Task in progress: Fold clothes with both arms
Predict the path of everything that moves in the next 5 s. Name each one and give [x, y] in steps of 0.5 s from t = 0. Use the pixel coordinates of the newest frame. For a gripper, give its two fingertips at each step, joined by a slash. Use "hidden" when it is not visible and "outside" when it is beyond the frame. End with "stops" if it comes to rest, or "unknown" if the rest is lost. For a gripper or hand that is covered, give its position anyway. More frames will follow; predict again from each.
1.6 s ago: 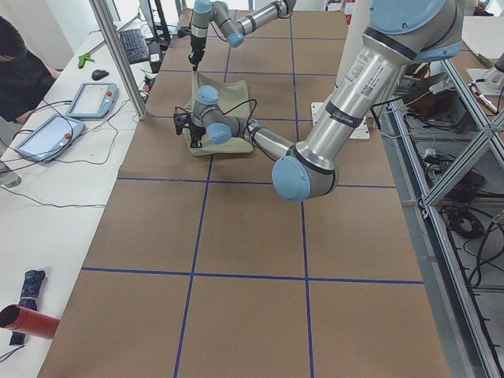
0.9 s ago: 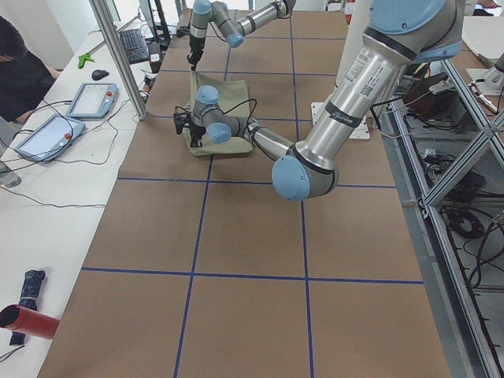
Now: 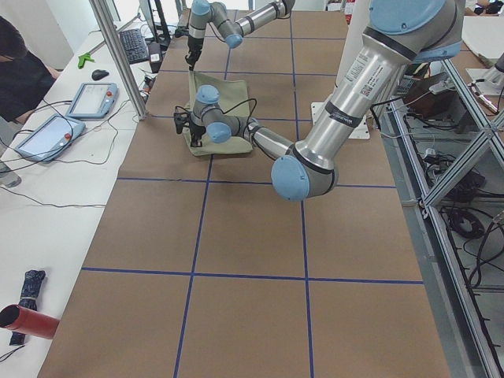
olive green folded shirt: [218, 116] [219, 117] [219, 118] [220, 119] [220, 119] [220, 119] [220, 119] [228, 113] [236, 107] [245, 100] [258, 93]
robot's left gripper: [193, 146]/[193, 146] [193, 144]/[193, 144] [193, 145]/[193, 143] [195, 149]/[192, 137] [195, 149]/[192, 134] [194, 148]/[191, 132] [194, 148]/[191, 133] [194, 147]/[191, 132] [194, 145]/[191, 130] [196, 142]/[193, 127] [200, 140]/[197, 124]
robot's right gripper: [192, 71]/[192, 71] [194, 73]/[194, 73] [195, 78]/[198, 75] [196, 78]/[203, 72] [221, 79]/[226, 74] [237, 85]/[240, 79] [240, 89]/[243, 84] [242, 88]/[242, 87] [248, 83]/[248, 82] [275, 73]/[275, 73] [302, 72]/[302, 72]

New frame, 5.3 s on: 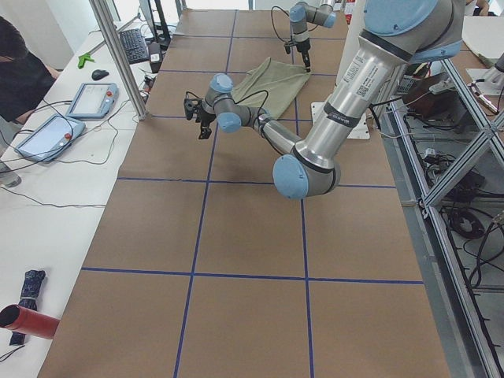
olive green folded shirt: [266, 89] [266, 89] [266, 89] [266, 89] [266, 89] [266, 89] [265, 90] [260, 95] [255, 100] [245, 107] [235, 113]
robot's left gripper: [201, 139]/[198, 123] [214, 134]/[212, 119] [253, 123]/[248, 109] [273, 123]/[265, 110] [276, 126]/[267, 115] [276, 126]/[267, 116] [271, 120]/[271, 120] [259, 121]/[259, 121] [237, 129]/[236, 128] [213, 131]/[213, 131] [188, 128]/[188, 128]
robot's right gripper: [309, 73]/[308, 71] [302, 69]/[301, 63] [279, 60]/[280, 55] [270, 56]/[271, 52] [269, 56]/[270, 53] [269, 55]/[270, 52] [269, 55]/[270, 52] [267, 54]/[268, 51] stops

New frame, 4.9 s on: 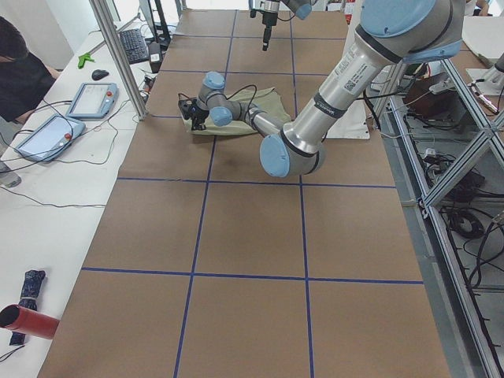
olive green folded shirt: [237, 113] [230, 114] [224, 116] [218, 117] stops
robot's left gripper: [194, 130]/[193, 129] [176, 119]/[176, 119] [168, 119]/[167, 115] [171, 121]/[169, 105] [184, 125]/[183, 108] [198, 133]/[197, 115] [209, 129]/[209, 112] stops
robot's right gripper: [265, 52]/[266, 49] [265, 52]/[266, 49] [264, 51]/[266, 48] [264, 51]/[266, 49] [262, 62]/[262, 58] [256, 77]/[255, 69] [254, 96]/[252, 86] [256, 103]/[253, 91] [261, 102]/[256, 90] stops

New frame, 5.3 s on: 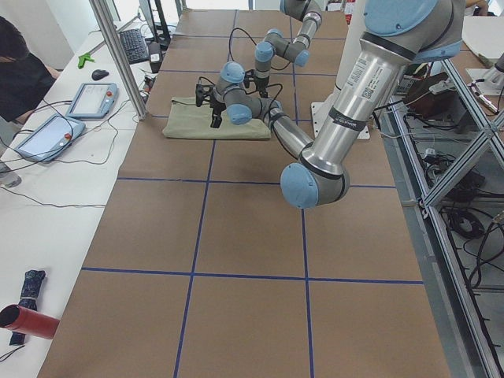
robot's right gripper: [263, 104]/[258, 92] [261, 103]/[257, 91] [259, 99]/[255, 87] [259, 91]/[254, 79] [253, 90]/[248, 78] [245, 99]/[240, 86] [240, 102]/[235, 90] [239, 101]/[235, 89] [237, 97]/[233, 85] [235, 87]/[230, 76] [227, 88]/[223, 77]

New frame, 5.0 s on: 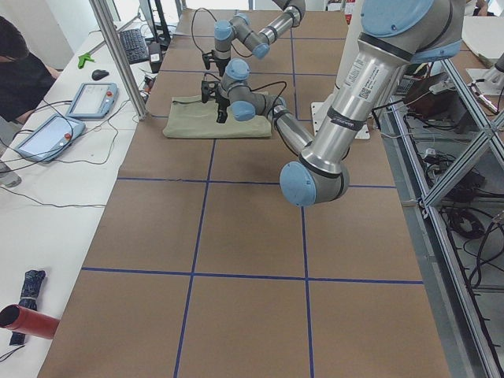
robot's right gripper: [226, 89]/[222, 78] [217, 98]/[213, 87] [214, 100]/[210, 88] [213, 100]/[209, 89] [212, 99]/[209, 88] [211, 97]/[207, 85] [208, 96]/[205, 84] [204, 96]/[201, 85] [200, 97]/[197, 85] [196, 97]/[193, 85] [193, 93]/[190, 81]

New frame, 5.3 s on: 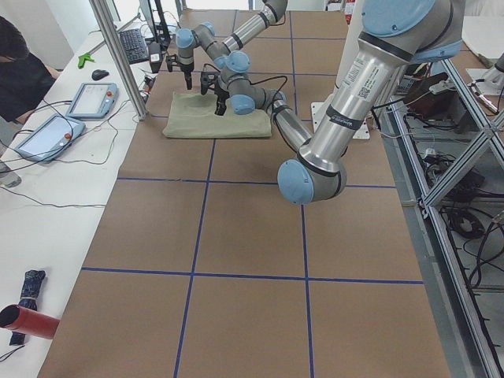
robot's left gripper: [217, 114]/[216, 95] [225, 114]/[224, 95] [251, 121]/[244, 105] [268, 132]/[259, 119] [271, 138]/[262, 125] [271, 138]/[262, 126] [268, 135]/[264, 129] [268, 134]/[264, 129] stops
robot's right gripper: [190, 90]/[188, 77] [191, 85]/[189, 74] [210, 83]/[208, 74] [228, 85]/[226, 77] [231, 88]/[229, 79] [231, 88]/[229, 79] [230, 88]/[228, 79] [230, 88]/[229, 79] [231, 89]/[229, 80] [243, 99]/[244, 90] [256, 99]/[262, 91]

